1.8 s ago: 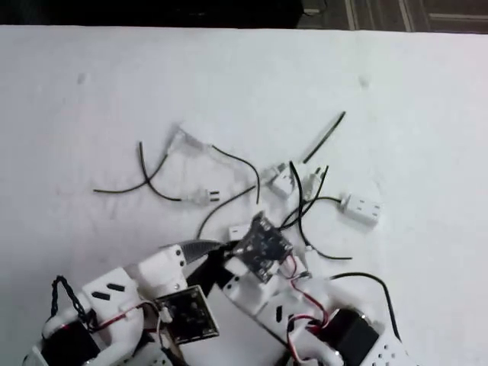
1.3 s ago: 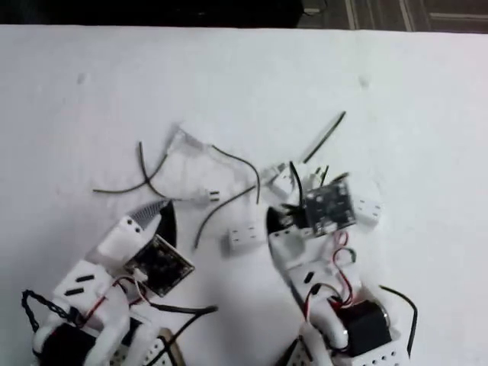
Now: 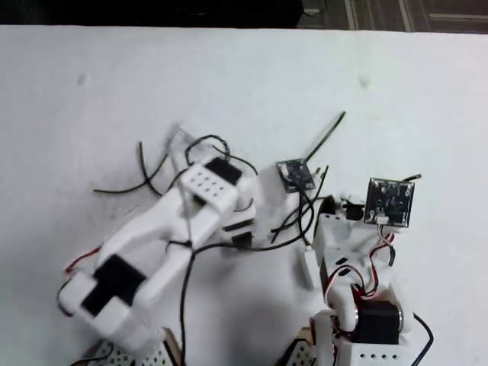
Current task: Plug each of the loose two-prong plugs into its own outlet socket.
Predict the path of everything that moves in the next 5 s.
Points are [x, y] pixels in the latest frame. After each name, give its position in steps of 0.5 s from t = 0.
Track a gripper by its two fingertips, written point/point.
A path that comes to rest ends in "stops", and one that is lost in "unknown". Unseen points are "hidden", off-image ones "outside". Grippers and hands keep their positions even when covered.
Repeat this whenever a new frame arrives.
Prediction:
white outlet socket with black cord: [247, 236] hidden [239, 222] [237, 228] hidden hidden hidden hidden hidden hidden hidden
left gripper: [241, 223]/[247, 247] [239, 215]/[247, 237] [231, 215]/[238, 242] [222, 217]/[236, 241] [181, 220]/[192, 235] [139, 223]/[148, 229] [115, 225]/[122, 225] [115, 227]/[123, 227] [116, 228]/[124, 228] [116, 228]/[124, 228] [116, 228]/[142, 229]
right gripper: [329, 196]/[345, 200] [329, 196]/[345, 200] [329, 196]/[345, 200] [329, 196]/[345, 200] [284, 213]/[299, 212] [238, 229]/[253, 225] [212, 237]/[226, 231] [215, 232]/[230, 227] [219, 230]/[233, 225] stops

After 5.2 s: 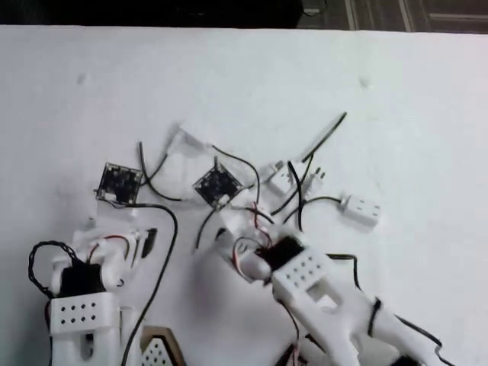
white outlet socket with black cord: hidden hidden [242, 235] [242, 235] [242, 235] [245, 228] hidden [202, 118] [211, 136] [230, 146] [230, 146]
white two-prong plug with short cord: hidden hidden [231, 239] [231, 239] hidden hidden hidden hidden [225, 133] [230, 133] [230, 133]
left gripper: [117, 228]/[154, 230] [117, 228]/[158, 230] [158, 231]/[198, 251] [204, 225]/[232, 254] [235, 229]/[252, 265] [233, 223]/[247, 247] [198, 176]/[217, 190] [179, 135]/[202, 146] [191, 128]/[219, 145] [181, 123]/[216, 145] [162, 148]/[196, 172]
right gripper: [220, 232]/[236, 226] [226, 236]/[252, 222] [291, 221]/[319, 214] [320, 214]/[352, 214] [321, 214]/[352, 214] [325, 214]/[357, 215] stops

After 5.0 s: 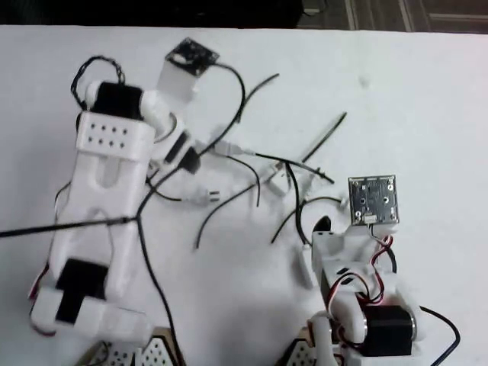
left gripper: [162, 148]/[196, 172] [104, 197]/[140, 200] [95, 229]/[121, 231] [88, 246]/[110, 247] [84, 249]/[106, 249] stops
right gripper: [326, 216]/[357, 216] [301, 223]/[330, 214] [248, 220]/[262, 201] [207, 205]/[212, 183] [199, 206]/[204, 186] [198, 205]/[202, 188] [214, 206]/[219, 191] [236, 221]/[243, 207] [249, 246]/[259, 234] [253, 256]/[264, 245] [251, 256]/[262, 245]

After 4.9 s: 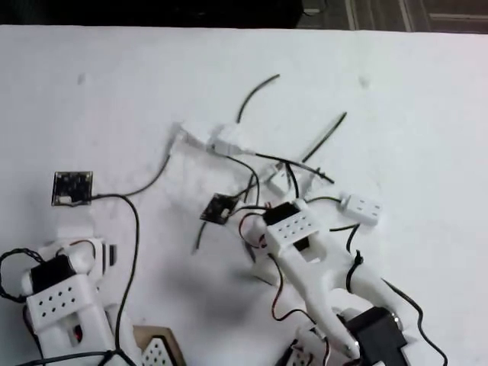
white two-prong plug with curved cord: hidden hidden [241, 239] [221, 243] [215, 244] [267, 232] [334, 218] [390, 206] [406, 208] stops
white outlet socket with black cord: hidden hidden hidden [310, 267] [310, 267] [310, 267] [310, 267] [310, 267] [310, 267] [287, 269] [236, 254]
left gripper: [82, 251]/[104, 250] [82, 251]/[104, 250] [91, 213]/[134, 214] [133, 199]/[186, 200] [174, 199]/[211, 209] [192, 192]/[225, 208] [205, 184]/[237, 202] [227, 180]/[257, 201] [281, 194]/[304, 212] [274, 233]/[285, 241] [229, 224]/[239, 231]
right gripper: [251, 256]/[262, 245] [253, 255]/[264, 244] [238, 244]/[251, 234] [209, 244]/[220, 232] [200, 246]/[212, 230] [254, 230]/[268, 221] [324, 210]/[339, 210] [382, 194]/[398, 202] [399, 194]/[413, 204] stops

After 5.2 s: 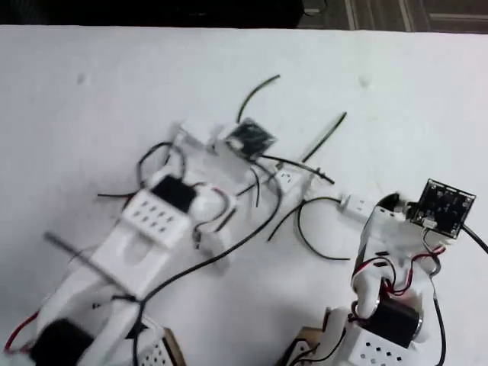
white two-prong plug with curved cord: [403, 207] [395, 205] [388, 203] stops
white outlet socket with black cord: [216, 249] [205, 250] [194, 252] [187, 241] [191, 240] [193, 241] hidden [196, 226] [196, 226] [199, 226] [206, 226]
left gripper: [211, 220]/[220, 226] [183, 224]/[189, 231] [156, 227]/[159, 235] [170, 231]/[170, 242] [177, 233]/[177, 244] [180, 234]/[180, 248] [186, 236]/[186, 259] [189, 192]/[195, 217] [183, 163]/[192, 190] [187, 186]/[195, 216] [195, 215]/[201, 245]
right gripper: [396, 194]/[411, 203] [388, 192]/[403, 201] [380, 190]/[396, 198] [380, 190]/[396, 198] [380, 190]/[396, 198] [380, 190]/[396, 198] [380, 190]/[396, 198] [380, 190]/[396, 198] [379, 192]/[395, 200] stops

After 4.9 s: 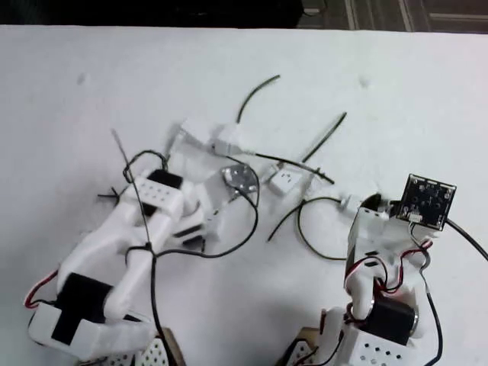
white outlet socket with black cord: [203, 226] [211, 226] [208, 233] [209, 241] [210, 249] hidden hidden hidden hidden [234, 255] [226, 238]
left gripper: [193, 215]/[198, 246] [199, 217]/[206, 245] [195, 223]/[203, 251] [199, 223]/[205, 257] [204, 222]/[208, 263] [203, 219]/[208, 254] [202, 214]/[209, 243] [206, 213]/[214, 235] [228, 224]/[234, 247] [234, 234]/[240, 269] [221, 210]/[235, 242]

